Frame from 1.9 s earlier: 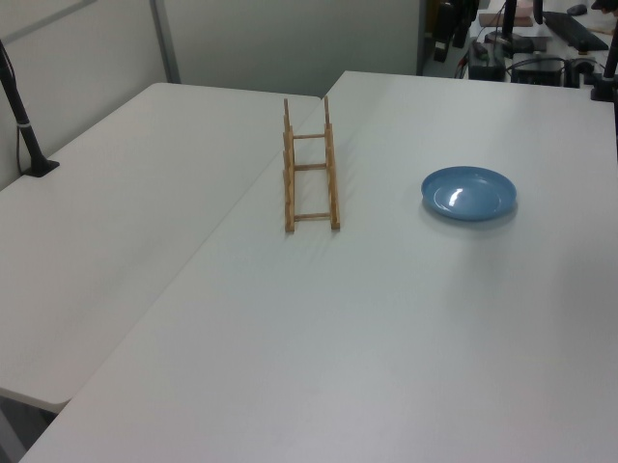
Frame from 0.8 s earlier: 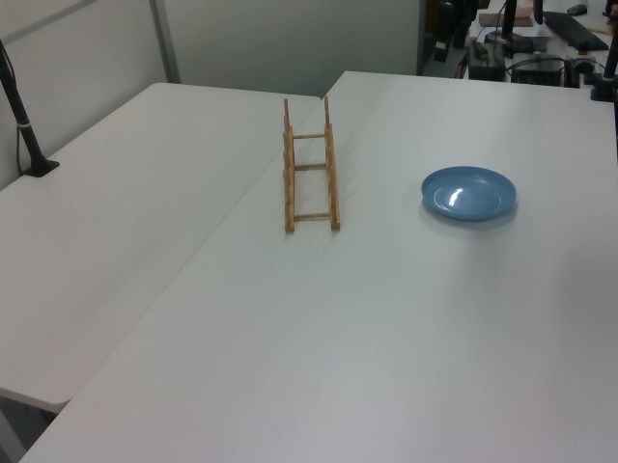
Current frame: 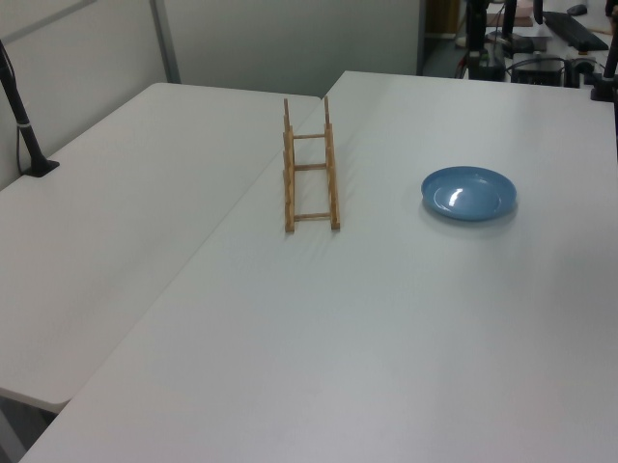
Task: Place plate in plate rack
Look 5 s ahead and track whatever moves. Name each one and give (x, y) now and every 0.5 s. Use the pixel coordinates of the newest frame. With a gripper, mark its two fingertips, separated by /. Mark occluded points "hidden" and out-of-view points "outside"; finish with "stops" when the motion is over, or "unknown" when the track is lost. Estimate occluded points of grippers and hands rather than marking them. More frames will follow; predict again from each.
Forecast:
blue plate: (468, 193) (468, 193) (468, 193) (468, 193) (457, 193) (451, 188) (428, 149) (393, 94) (370, 64) (349, 59) (331, 63)
gripper: (471, 47)/(471, 67) (473, 82)/(477, 101) (467, 129)/(469, 150) (462, 161)/(460, 179) (461, 172)/(460, 175) (454, 166)/(454, 168) (436, 128)/(436, 130) (415, 60)/(414, 61) (403, 32)/(402, 33) (385, 33)/(383, 34) (368, 52)/(366, 53)

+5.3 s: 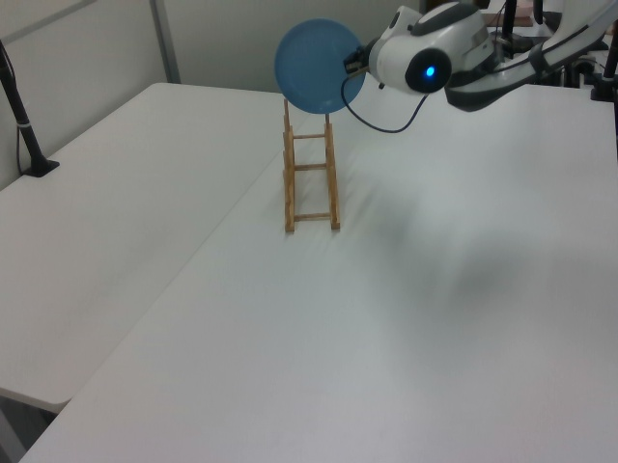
blue plate: (321, 66) (311, 78) (306, 87) (304, 100) (309, 113) (312, 119) stops
gripper: (363, 51)/(361, 52) (354, 65)/(352, 66) (350, 74)/(348, 75) (348, 90)/(346, 91) (350, 94)/(345, 97) (365, 83)/(332, 97) (377, 58)/(337, 66) (427, 47)/(385, 57) (462, 31)/(429, 42) (467, 31)/(450, 48) (472, 32)/(463, 51)

